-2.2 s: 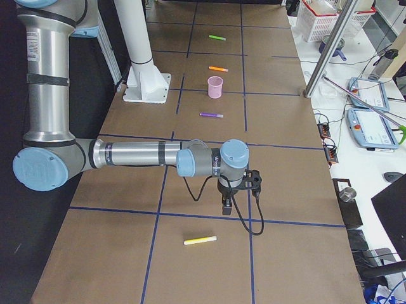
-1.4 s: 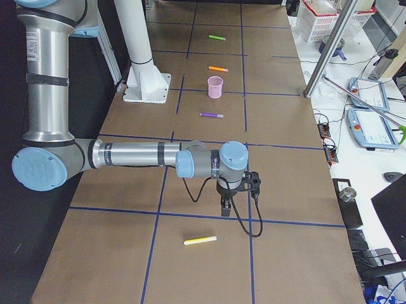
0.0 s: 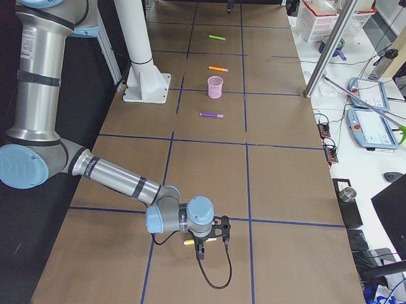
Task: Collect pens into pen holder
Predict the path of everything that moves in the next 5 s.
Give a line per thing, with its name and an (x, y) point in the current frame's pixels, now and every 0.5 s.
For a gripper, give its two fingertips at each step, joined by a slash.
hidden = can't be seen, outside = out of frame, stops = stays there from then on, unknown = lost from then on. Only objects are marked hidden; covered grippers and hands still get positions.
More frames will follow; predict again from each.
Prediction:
robot's left gripper: (231, 11)/(228, 16) (228, 24)/(223, 29) (223, 32)/(219, 38) (223, 35)/(218, 40) (223, 35)/(218, 41) (223, 35)/(218, 41) (223, 35)/(219, 41) (223, 36)/(219, 41) (223, 36)/(219, 41) stops

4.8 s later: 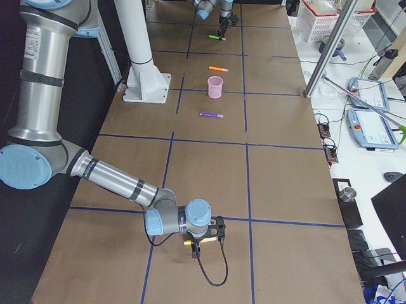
green highlighter pen: (217, 37) (222, 37) (227, 37) (232, 36) (241, 38) (234, 52) (225, 66) (224, 70) (224, 75) (223, 78) hidden
robot's left gripper: (222, 38)/(220, 41) (221, 39)/(220, 40) (223, 38)/(222, 38) (236, 37)/(235, 38) (247, 38)/(246, 39) (244, 51)/(243, 52) (229, 65)/(228, 65) (225, 70)/(224, 70) (229, 72)/(227, 73) (228, 76)/(226, 76) (228, 75)/(224, 76)

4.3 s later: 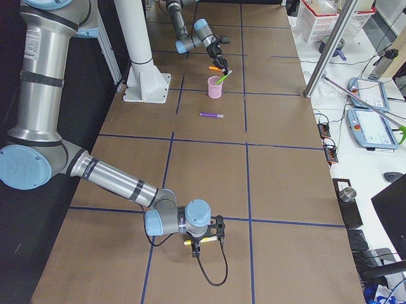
yellow highlighter pen: (200, 241) (200, 241) (200, 241) (200, 241) (200, 241) (201, 240) (207, 233) (213, 226) (219, 217) (230, 178) (242, 139)
robot's left gripper: (228, 75)/(227, 76) (228, 76)/(226, 76) (229, 73)/(222, 73) (236, 66)/(231, 69) (241, 57)/(238, 62) (242, 53)/(239, 57) (243, 50)/(241, 54) (241, 49)/(240, 52) (235, 51)/(233, 56) (227, 60)/(223, 66) (224, 63)/(219, 69)
robot's right gripper: (195, 229)/(195, 251) (195, 229)/(195, 251) (195, 229)/(195, 251) (194, 229)/(195, 251) (194, 232)/(195, 249) (194, 235)/(194, 248) (194, 239)/(194, 244) (199, 235)/(199, 239) (220, 205)/(221, 208) (241, 167)/(243, 171) (250, 122)/(251, 125)

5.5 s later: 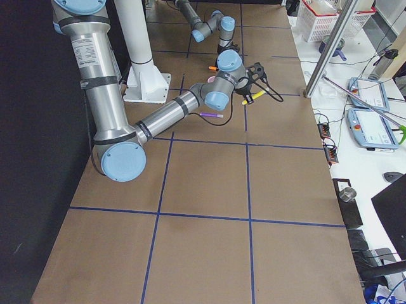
yellow highlighter pen: (254, 97) (244, 76) (234, 62) (225, 67) (221, 71) (221, 73) (221, 76) hidden hidden hidden hidden
robot's right gripper: (249, 95)/(251, 98) (241, 67)/(242, 70) (228, 65)/(229, 67) (219, 69)/(219, 71) (218, 72)/(219, 74) (219, 76)/(219, 78) (217, 79)/(218, 81) (217, 73)/(219, 80) (220, 64)/(223, 75) (225, 73)/(228, 84) (224, 87)/(227, 98)

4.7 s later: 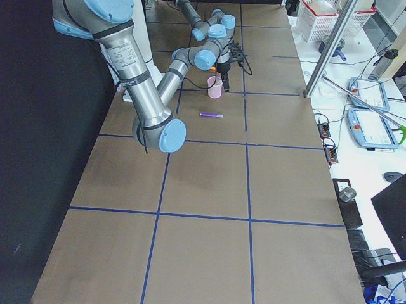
orange highlighter pen: (218, 69) hidden hidden hidden hidden hidden hidden (237, 51) (238, 51) (239, 51) (237, 54)
robot's left gripper: (223, 64)/(218, 71) (223, 66)/(219, 71) (222, 67)/(219, 71) (222, 68)/(219, 71) (221, 68)/(220, 70) (224, 66)/(223, 67) (232, 57)/(231, 59) (238, 51)/(238, 52) (242, 48)/(241, 49) (241, 51)/(241, 51) (238, 55)/(237, 56)
robot's right gripper: (225, 79)/(227, 90) (224, 88)/(227, 99) (227, 87)/(229, 99) (228, 87)/(230, 98) (228, 86)/(230, 98) (228, 86)/(230, 98) (226, 92)/(228, 104) (220, 102)/(222, 113) (220, 110)/(220, 121) stops

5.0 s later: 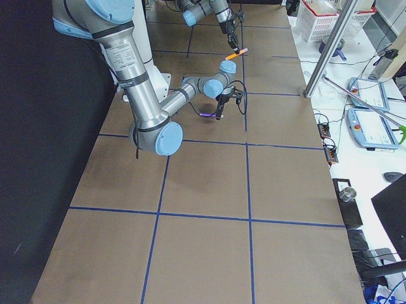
robot's left gripper: (238, 55)/(237, 56) (237, 57)/(236, 58) (230, 62)/(229, 63) (223, 72)/(223, 73) (221, 76)/(220, 77) (221, 74)/(218, 76) (224, 69)/(220, 72) (229, 58)/(226, 62) (234, 46)/(231, 52) (240, 31)/(238, 36) (244, 17)/(242, 22)

